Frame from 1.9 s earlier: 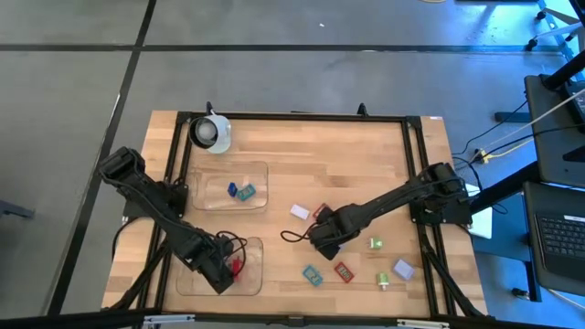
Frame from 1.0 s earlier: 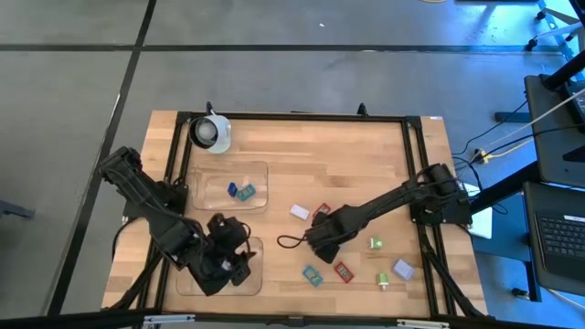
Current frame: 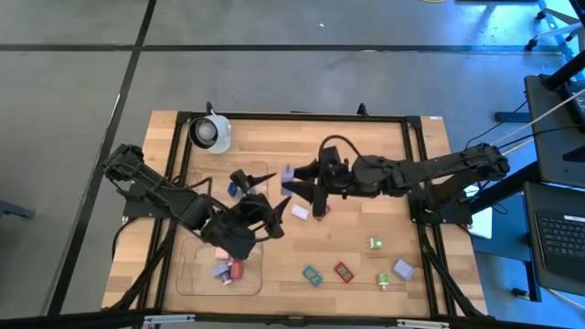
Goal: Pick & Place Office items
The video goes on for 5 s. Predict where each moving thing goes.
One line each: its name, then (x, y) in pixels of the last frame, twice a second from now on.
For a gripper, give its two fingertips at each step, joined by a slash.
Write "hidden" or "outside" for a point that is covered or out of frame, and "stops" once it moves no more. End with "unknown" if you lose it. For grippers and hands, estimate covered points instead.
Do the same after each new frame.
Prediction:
lavender rectangular bottle: (287, 180) (287, 175) (287, 170) (287, 165) (288, 165) (288, 164) (288, 164) (288, 164) (289, 164) (287, 165) (274, 189)
robot's left gripper: (277, 174)/(291, 196) (279, 160)/(297, 180) (281, 154)/(298, 174) (284, 158)/(295, 171) (284, 159)/(294, 171) (284, 159)/(294, 170) (284, 159)/(292, 168) (284, 159)/(292, 167) (285, 160)/(292, 168) (281, 157)/(289, 164) (290, 193)/(295, 202)
robot's right gripper: (283, 183)/(286, 173) (283, 170)/(287, 160) (283, 170)/(286, 161) (283, 168)/(286, 159) (282, 170)/(287, 159) (283, 169)/(287, 159) (283, 168)/(287, 158) (282, 168)/(287, 158) (281, 172)/(286, 160) (296, 169)/(299, 155) (338, 150)/(347, 138)

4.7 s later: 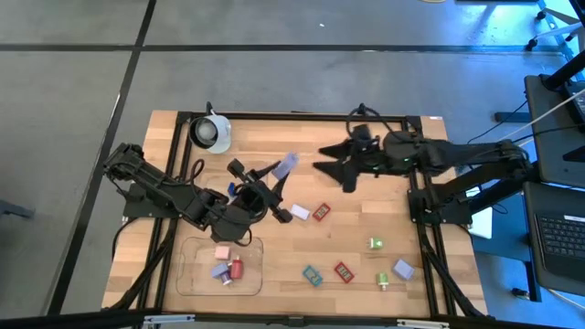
lavender rectangular bottle: (285, 165) (267, 204) (249, 243) hidden hidden hidden hidden (236, 265) stops
lavender rectangular bottle: (219, 270) (219, 270) (219, 270) (215, 270) (211, 271) (206, 271) stops
robot's left gripper: (281, 162)/(289, 170) (278, 213)/(282, 221) (244, 247)/(247, 255) (232, 261)/(235, 268) (231, 258)/(236, 266) (232, 262)/(238, 274) (250, 247)/(254, 259) (255, 234)/(260, 244) (258, 231)/(263, 241) (261, 229)/(265, 239) (261, 227)/(266, 237)
robot's right gripper: (313, 164)/(319, 151) (343, 148)/(353, 136) (340, 158)/(352, 145) (341, 162)/(354, 149) (340, 162)/(354, 150) (342, 173)/(355, 157) (354, 225)/(361, 205) (379, 252)/(378, 230) (377, 254)/(376, 234) (373, 255)/(373, 243) (373, 255)/(374, 245)

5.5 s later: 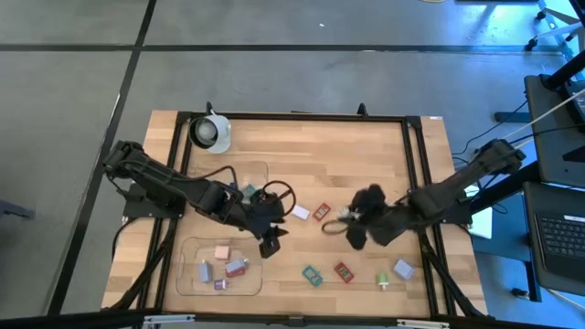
small green bottle: (346, 214) (346, 186) (335, 191) (325, 195) (324, 195) (324, 194) (322, 190) (319, 185) (312, 185) (295, 214) hidden
robot's left gripper: (285, 223)/(287, 232) (319, 202)/(319, 216) (320, 182)/(324, 206) (327, 193)/(328, 218) (324, 191)/(327, 213) (325, 190)/(327, 204) (324, 189)/(327, 204) (319, 182)/(324, 196) (310, 178)/(316, 194) (297, 201)/(304, 213) (247, 249)/(251, 259)
robot's right gripper: (339, 218)/(344, 210) (339, 190)/(343, 182) (334, 186)/(335, 179) (319, 195)/(320, 188) (319, 194)/(319, 187) (319, 193)/(319, 185) (319, 193)/(318, 184) (332, 186)/(334, 171) (354, 173)/(367, 156) (343, 181)/(358, 164) (333, 194)/(347, 177)

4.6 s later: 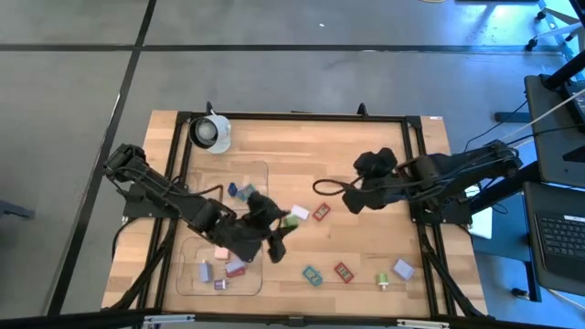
small green bottle: (291, 221) hidden hidden hidden hidden (212, 273) stops
robot's left gripper: (291, 213)/(297, 224) (238, 256)/(242, 267) (216, 261)/(222, 270) (213, 259)/(220, 269) (218, 262)/(226, 275) (241, 252)/(246, 265) (250, 240)/(255, 251) (255, 228)/(263, 238) (263, 211)/(270, 220) (266, 196)/(275, 204) (268, 176)/(277, 183)
robot's right gripper: (341, 183)/(356, 166) (331, 197)/(345, 179) (320, 198)/(333, 180) (318, 203)/(330, 185) (324, 205)/(334, 186) (330, 208)/(328, 188) (322, 218)/(312, 201) (329, 221)/(318, 205) (327, 215)/(322, 206) (321, 186)/(320, 176) (323, 145)/(324, 142)

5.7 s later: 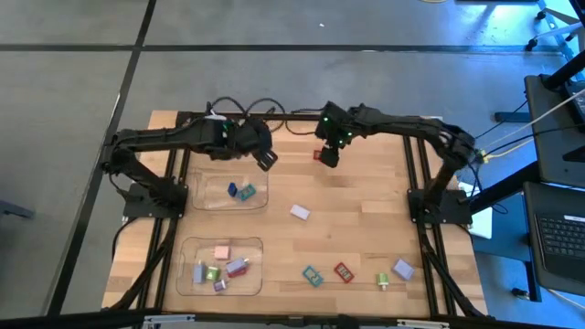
red rectangular sharpener: (322, 155) (322, 155) (321, 154) (319, 149) (322, 130) (327, 113) (325, 123) (321, 132) (320, 132) (317, 133) (310, 136)
robot's left gripper: (258, 135)/(267, 143) (245, 115)/(254, 124) (242, 111)/(251, 120) (242, 111)/(251, 120) (251, 112)/(260, 119) (285, 120)/(295, 129) (305, 119)/(315, 126) (315, 128)/(323, 134) (318, 131)/(322, 134) stops
robot's right gripper: (322, 155)/(327, 144) (326, 162)/(328, 147) (325, 159)/(327, 150) (324, 160)/(325, 153) (322, 137)/(325, 129) (333, 120)/(337, 111) (331, 130)/(336, 121) (328, 139)/(332, 129) (328, 140)/(332, 130) (328, 139)/(332, 128) (328, 144)/(335, 128)

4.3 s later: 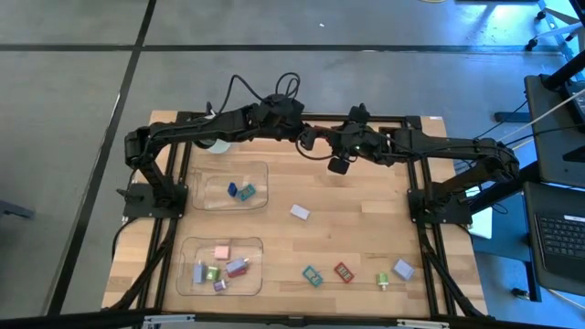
red rectangular sharpener: (320, 132) (313, 135) (306, 138) (284, 148) (248, 170) (247, 183) hidden hidden hidden (248, 179) (248, 179)
robot's left gripper: (319, 131)/(321, 133) (321, 131)/(323, 133) (319, 128)/(321, 130) (278, 145)/(280, 147) (233, 168)/(237, 170) (231, 184)/(235, 186) (229, 182)/(234, 185) (227, 183)/(236, 189) (239, 188)/(248, 194) (219, 192)/(227, 200) (218, 198)/(224, 207)
robot's right gripper: (328, 139)/(332, 129) (327, 142)/(333, 129) (338, 151)/(346, 130) (361, 158)/(372, 139) (354, 156)/(364, 137) (351, 157)/(361, 138) (347, 158)/(357, 139) (335, 164)/(344, 146) (310, 189)/(316, 170) (296, 209)/(303, 191) (299, 221)/(305, 204)

